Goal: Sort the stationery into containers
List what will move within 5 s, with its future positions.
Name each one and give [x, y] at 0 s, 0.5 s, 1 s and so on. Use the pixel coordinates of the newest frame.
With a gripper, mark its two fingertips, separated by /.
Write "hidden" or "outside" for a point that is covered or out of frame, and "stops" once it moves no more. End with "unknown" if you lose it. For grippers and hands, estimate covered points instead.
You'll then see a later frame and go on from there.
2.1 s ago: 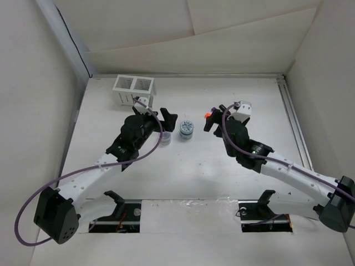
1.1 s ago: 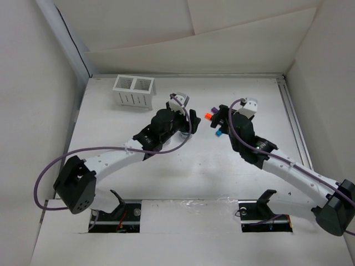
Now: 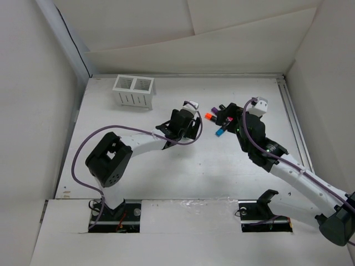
robot's left gripper: [179, 125]/[194, 130] [182, 125]/[193, 130] [170, 101]/[183, 101] [125, 62]/[137, 57] [121, 75]/[132, 70] [117, 78]/[128, 73] [116, 80]/[128, 75] [115, 82]/[130, 76] [151, 86]/[159, 84] [160, 136]/[176, 136] [156, 139]/[172, 138]
robot's right gripper: [219, 111]/[236, 117] [218, 112]/[235, 117] [220, 111]/[237, 116] [215, 114]/[232, 119] [214, 115]/[231, 119] [213, 116]/[230, 120] stops

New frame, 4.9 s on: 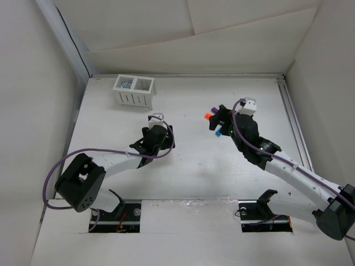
robot's left gripper: [156, 139]/[172, 139] [159, 137]/[170, 137] [153, 119]/[164, 117] [124, 78]/[135, 73] [122, 80]/[132, 76] [120, 81]/[130, 77] [119, 82]/[131, 77] [120, 82]/[130, 78] [110, 73]/[123, 67] [115, 80]/[128, 75] [117, 80]/[127, 76]

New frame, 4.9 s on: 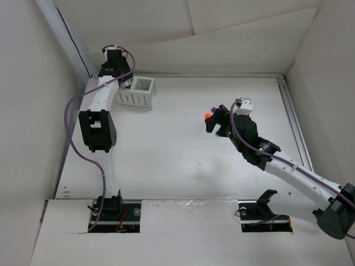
robot's left gripper: [117, 80]/[127, 76] [117, 81]/[128, 77] [117, 81]/[127, 77] [115, 80]/[126, 77] [117, 78]/[127, 74] [115, 80]/[126, 77] [118, 80]/[129, 77] [117, 83]/[131, 78] [130, 65]/[137, 63] [204, 117]/[215, 121] [208, 122]/[220, 129]
robot's right gripper: [206, 119]/[224, 121] [206, 119]/[224, 121] [206, 119]/[223, 121] [206, 119]/[223, 121] [206, 119]/[223, 121] [206, 119]/[223, 121] [206, 119]/[223, 121] [205, 120]/[223, 121] [214, 119]/[220, 119] [239, 111]/[246, 115] [236, 111]/[249, 117]

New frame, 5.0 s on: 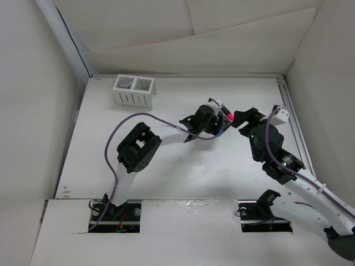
blue-capped highlighter: [224, 129] hidden hidden [208, 127] [178, 99] [148, 72] hidden hidden hidden hidden hidden
robot's left gripper: [208, 122]/[220, 128] [215, 129]/[225, 137] [217, 130]/[221, 133] [203, 139]/[207, 142] [166, 103]/[171, 102] [147, 81]/[152, 79] [143, 84]/[148, 82] [141, 84]/[146, 82] [135, 85]/[150, 80] [163, 81]/[169, 81] [193, 113]/[204, 113]
robot's right gripper: [237, 111]/[249, 117] [235, 111]/[248, 117] [237, 111]/[249, 117] [235, 111]/[248, 117] [232, 112]/[245, 117] [228, 112]/[241, 117] [227, 112]/[241, 117] [227, 112]/[240, 116] [226, 112]/[239, 116] [226, 112]/[237, 115] [234, 115]/[235, 115]

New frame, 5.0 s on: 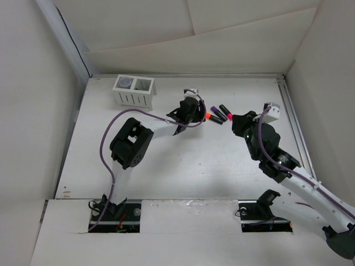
robot's left gripper: [194, 114]/[205, 115] [201, 118]/[212, 117] [196, 122]/[204, 122] [197, 127]/[203, 128] [193, 128]/[200, 129] [193, 125]/[200, 126] [191, 126]/[198, 128] [188, 125]/[199, 126] [201, 115]/[213, 118] [203, 114]/[214, 117] [206, 115]/[211, 117]
robot's right gripper: [234, 115]/[236, 115] [232, 115]/[236, 116] [226, 117]/[233, 120] [218, 119]/[224, 121] [217, 116]/[221, 117] [220, 116]/[221, 116] [223, 121]/[223, 121] [215, 123]/[217, 123] [234, 109]/[242, 112] [232, 111]/[240, 114] [231, 111]/[238, 113]

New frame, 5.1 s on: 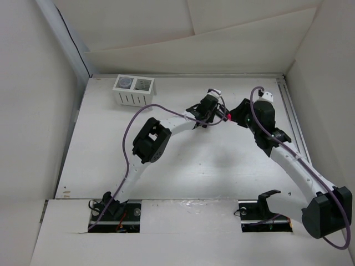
orange-capped highlighter: [207, 119] [190, 117] hidden hidden [128, 65] [140, 68] [139, 69] [139, 73] hidden hidden [141, 89]
robot's left gripper: [206, 115]/[211, 116] [189, 111]/[194, 113] [145, 73]/[150, 71] [130, 72]/[135, 70] [136, 67]/[141, 65] [139, 70]/[144, 69] [138, 70]/[143, 69] [138, 75]/[142, 75] [133, 80]/[144, 78] [158, 65]/[164, 64] [180, 114]/[185, 114]
robot's right gripper: [231, 111]/[238, 114] [231, 112]/[239, 115] [224, 115]/[233, 118] [221, 116]/[230, 118] [220, 116]/[229, 119] [220, 116]/[229, 118] [220, 116]/[229, 118] [220, 116]/[229, 118] [220, 116]/[229, 118] [227, 116]/[227, 116] [218, 113]/[231, 117]

